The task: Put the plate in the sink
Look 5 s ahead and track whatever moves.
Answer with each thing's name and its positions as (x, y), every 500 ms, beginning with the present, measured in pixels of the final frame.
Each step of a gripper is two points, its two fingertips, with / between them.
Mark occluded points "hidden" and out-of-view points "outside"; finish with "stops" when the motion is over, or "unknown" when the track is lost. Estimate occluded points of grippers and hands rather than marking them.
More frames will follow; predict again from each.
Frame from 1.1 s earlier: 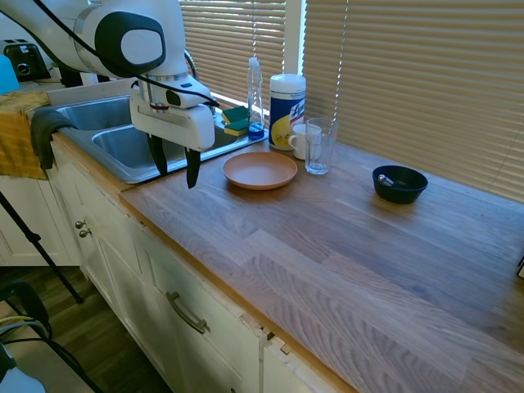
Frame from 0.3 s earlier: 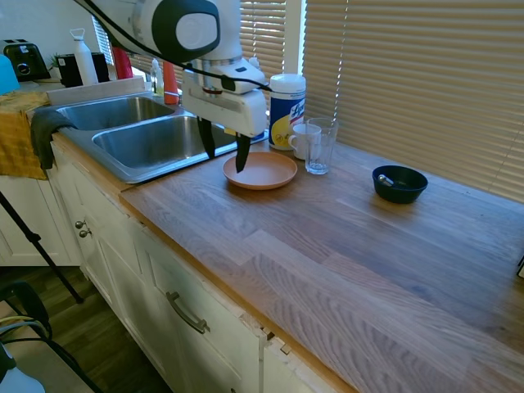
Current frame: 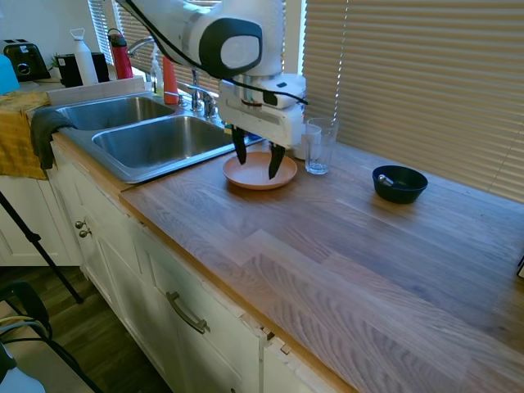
orange plate: (260, 170) (260, 170) (260, 170) (258, 170) (256, 169) (255, 169) (246, 170) (236, 171) (210, 147) (172, 119) (154, 122)
robot gripper: (242, 165)/(270, 179) (264, 167)/(292, 183) (262, 174)/(291, 188) (261, 174)/(287, 189) (264, 176)/(283, 187) (272, 181)/(280, 187) (267, 181)/(273, 186) (263, 181)/(266, 185) (238, 156)/(239, 161) (198, 124)/(200, 130) (178, 123)/(181, 130)

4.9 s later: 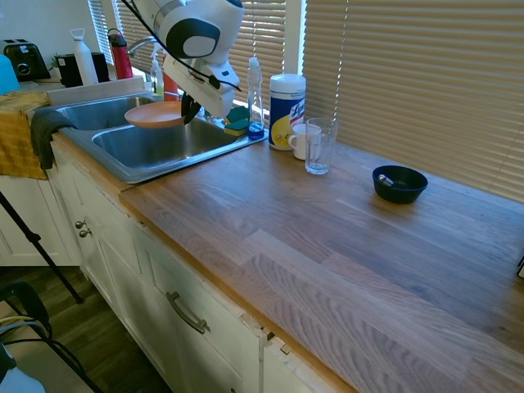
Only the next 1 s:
orange plate: (156, 115) (149, 141) (161, 166)
robot gripper: (182, 118)/(184, 124) (170, 138)/(173, 145) (177, 159)/(180, 164)

